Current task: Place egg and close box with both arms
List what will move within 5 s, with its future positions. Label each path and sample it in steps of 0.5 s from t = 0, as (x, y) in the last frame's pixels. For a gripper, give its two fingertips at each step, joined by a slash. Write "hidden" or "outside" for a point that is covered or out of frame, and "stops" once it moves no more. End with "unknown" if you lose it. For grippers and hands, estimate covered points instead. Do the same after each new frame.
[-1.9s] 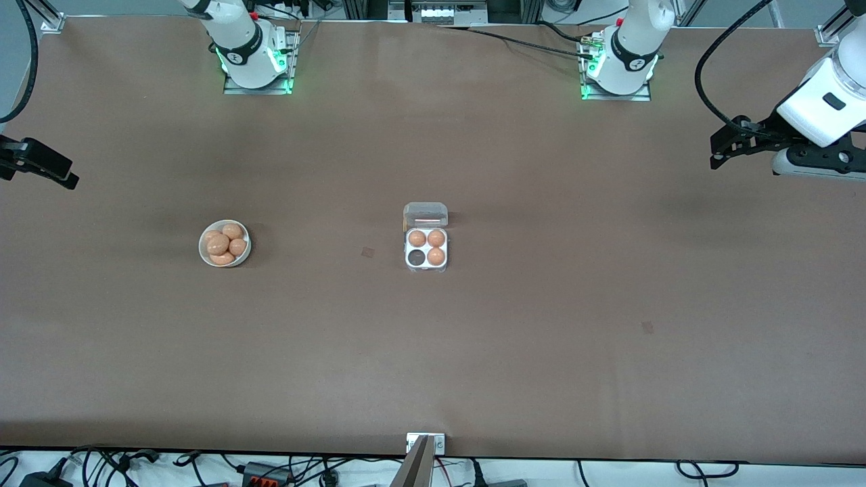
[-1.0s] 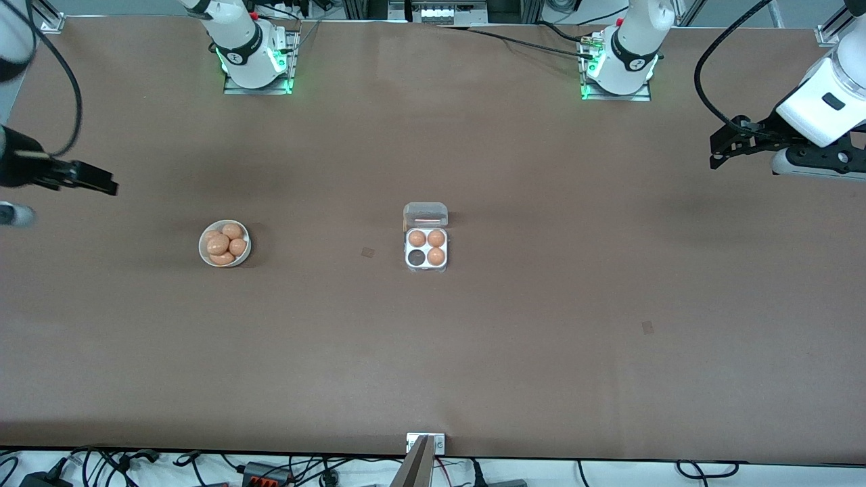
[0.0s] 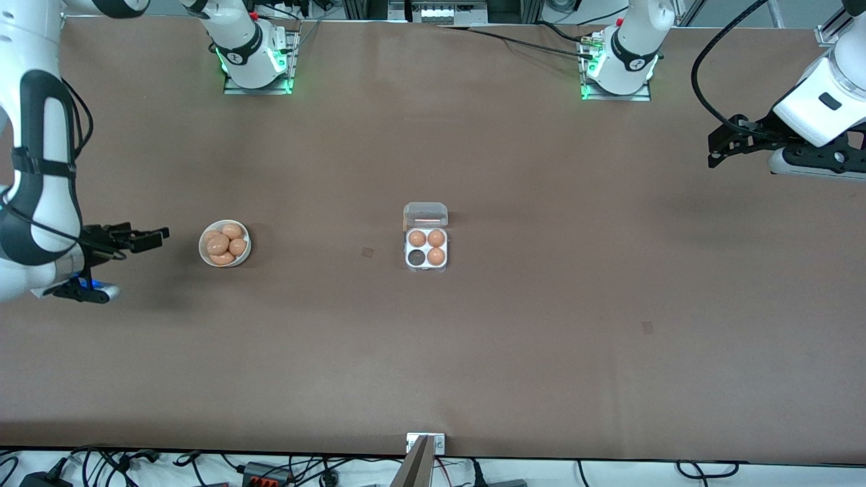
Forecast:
brown egg: (218, 245) (218, 245) (218, 245) (218, 245) (218, 245) (218, 245) (218, 245) (218, 245) (211, 247) (198, 254) (242, 271)
robot's right gripper: (130, 225)/(165, 230) (150, 253)/(183, 258) (171, 262)/(204, 265) (188, 262)/(220, 264) (199, 253)/(230, 256) (201, 248)/(232, 251) (202, 244)/(231, 247) (210, 244)/(227, 245) (208, 245)/(224, 246) (178, 255)/(197, 254) (222, 279)/(243, 276)

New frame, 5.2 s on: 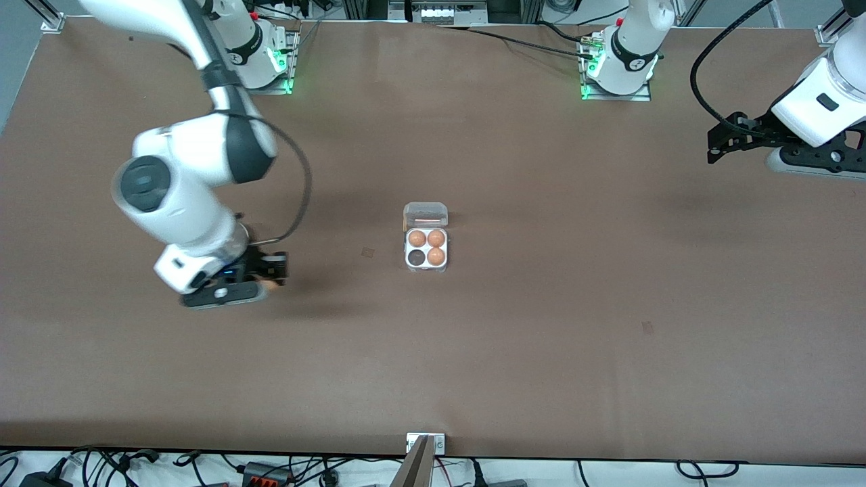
brown egg: (271, 280) hidden hidden hidden hidden hidden hidden hidden hidden (415, 257) (415, 257)
robot's left gripper: (712, 159)/(769, 165) (712, 159)/(769, 165) (713, 159)/(770, 164) (713, 159)/(770, 164) (713, 159)/(770, 164) (713, 159)/(770, 164) (713, 159)/(770, 165) (713, 159)/(770, 165) (713, 159)/(770, 165) (717, 164)/(773, 168) (710, 173)/(746, 177)
robot's right gripper: (257, 285)/(279, 282) (338, 282)/(359, 281) (386, 278)/(407, 278) (409, 261)/(428, 263) (408, 263)/(426, 264) (404, 258)/(422, 260) (394, 255)/(424, 258) (392, 255)/(429, 258) (363, 261)/(403, 264) (215, 245)/(263, 251) (24, 185)/(76, 199)

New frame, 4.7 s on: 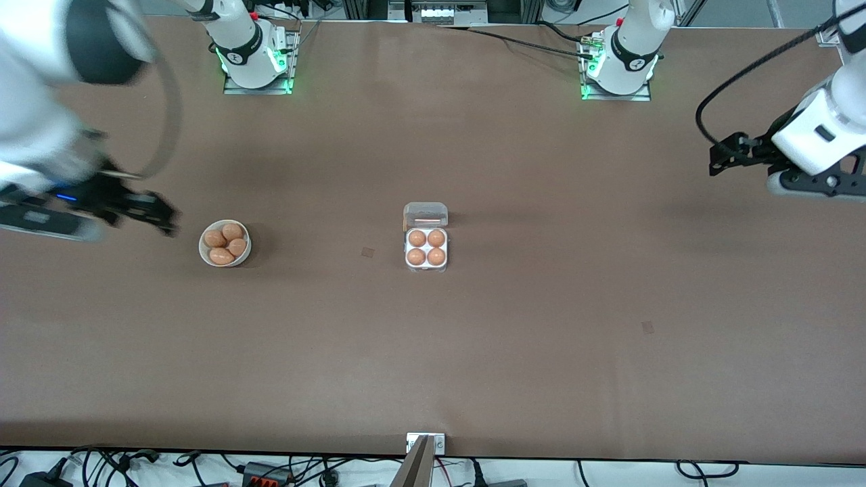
robot's left gripper: (713, 172)/(767, 176) (717, 174)/(736, 176) (674, 163)/(675, 164) (549, 179)/(549, 179) (459, 187)/(460, 187) (431, 193)/(431, 193) (429, 200)/(430, 200) (426, 230)/(426, 230) (453, 233)/(454, 233) (513, 204)/(532, 208) (560, 213)/(608, 216)
robot's right gripper: (114, 222)/(164, 231) outside/(43, 175) (38, 177)/(91, 190) (76, 187)/(124, 198) (61, 186)/(111, 200) (62, 187)/(113, 200) (68, 187)/(119, 200) (80, 188)/(133, 199) (84, 190)/(137, 200) (87, 191)/(140, 200) (90, 191)/(144, 199)

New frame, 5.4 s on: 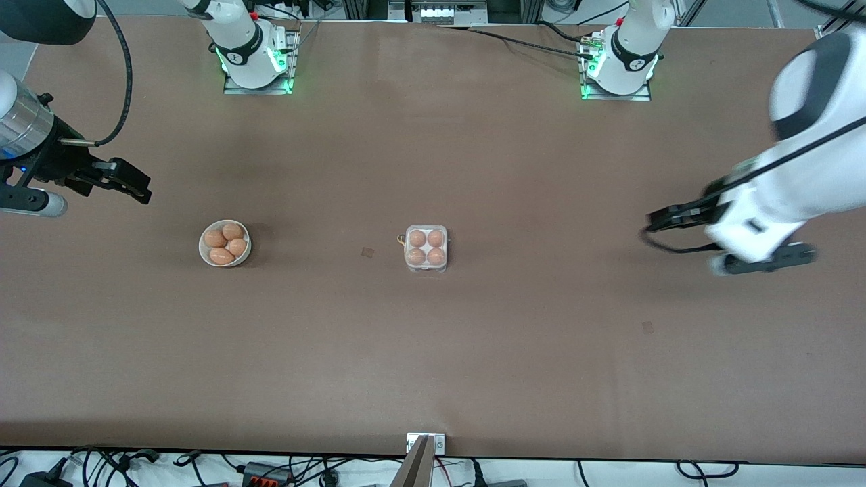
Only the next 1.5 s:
robot's left gripper: (654, 226)/(704, 219) (723, 185)/(779, 185) (720, 158)/(777, 160) (720, 162)/(777, 164)

